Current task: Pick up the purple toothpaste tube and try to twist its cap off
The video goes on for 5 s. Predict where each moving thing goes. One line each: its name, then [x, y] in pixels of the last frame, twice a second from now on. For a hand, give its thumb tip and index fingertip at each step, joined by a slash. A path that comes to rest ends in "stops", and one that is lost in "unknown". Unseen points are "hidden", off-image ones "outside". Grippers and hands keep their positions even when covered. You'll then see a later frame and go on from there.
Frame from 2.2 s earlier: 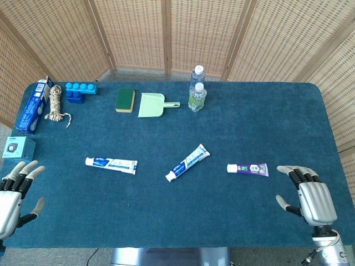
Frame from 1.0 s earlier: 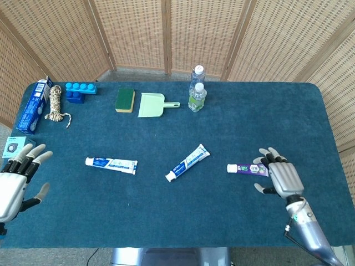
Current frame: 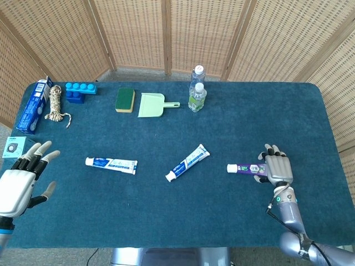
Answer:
purple toothpaste tube: [248, 170] [248, 170] [244, 169] [240, 167] [237, 168] [238, 173] [238, 172] [236, 173] [231, 179] [227, 185] [221, 187]
left robot hand: [54, 183]/[59, 152] [47, 185]/[51, 154] [44, 186]/[47, 155] [40, 187]/[43, 156] [42, 187]/[45, 155] [53, 183]/[59, 155] [70, 180]/[78, 157] [93, 177]/[103, 155] [114, 175]/[128, 152] [127, 177]/[143, 154] [145, 182]/[164, 164]
right robot hand: [255, 177]/[259, 158] [253, 177]/[256, 161] [250, 176]/[252, 162] [245, 174]/[247, 162] [240, 175]/[243, 163] [239, 179]/[244, 168] [240, 178]/[246, 167] [238, 179]/[243, 168] [235, 186]/[238, 174] [232, 193]/[234, 180] [225, 194]/[227, 181]

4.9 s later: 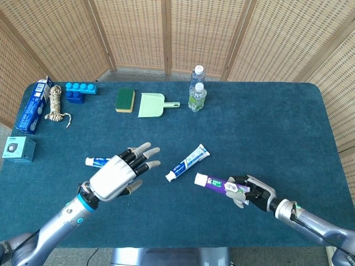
purple toothpaste tube: [222, 186] [214, 189] [209, 191] [202, 191] [198, 189] [195, 188] [196, 188] [197, 186] [200, 184] stops
left robot hand: [141, 181]/[159, 163] [158, 187]/[180, 170] [166, 188]/[187, 173] [165, 188]/[185, 174] [165, 189]/[184, 175] [167, 188]/[184, 176] [167, 187]/[183, 176] [166, 185]/[182, 175] [165, 184]/[181, 174] [165, 182]/[182, 172] [166, 182]/[183, 171]
right robot hand: [227, 193]/[229, 181] [219, 196]/[221, 183] [214, 197]/[216, 185] [207, 196]/[209, 185] [203, 195]/[205, 184] [200, 194]/[202, 183] [202, 193]/[203, 182] [204, 190]/[204, 180] [207, 189]/[208, 180] [208, 189]/[210, 181] [208, 191]/[210, 183]

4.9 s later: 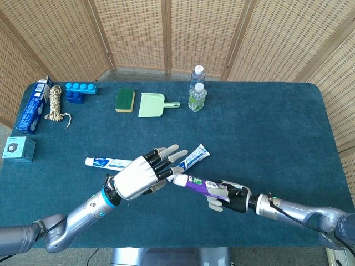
purple toothpaste tube: [202, 186] [200, 187] [200, 186] [205, 180] [212, 170] [215, 172] [221, 171] [224, 167] [227, 165] [224, 191] [224, 191]
left robot hand: [165, 182]/[183, 170] [168, 184]/[186, 172] [169, 184]/[183, 176] [166, 181]/[179, 172] [163, 182]/[172, 174] [140, 175]/[154, 161] [85, 163]/[94, 144] [55, 163]/[59, 142] [48, 165]/[51, 142] [40, 165]/[41, 142] [28, 177]/[28, 153]
right robot hand: [209, 191]/[210, 182] [206, 191]/[208, 183] [207, 190]/[209, 182] [212, 184]/[211, 180] [220, 175]/[212, 178] [222, 176]/[220, 181] [224, 175]/[228, 166] [225, 172]/[230, 160] [229, 171]/[230, 159] [231, 170]/[233, 146] [238, 159]/[240, 145]

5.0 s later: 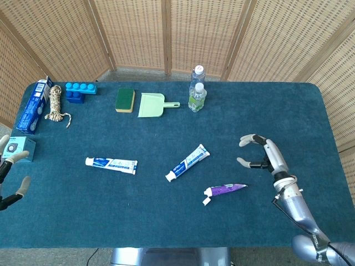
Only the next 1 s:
left robot hand: [28, 177]/[28, 153] [18, 191]/[18, 166] [22, 205]/[22, 182]
right robot hand: [238, 159]/[240, 145] [255, 162]/[257, 155] [278, 182]/[279, 176]

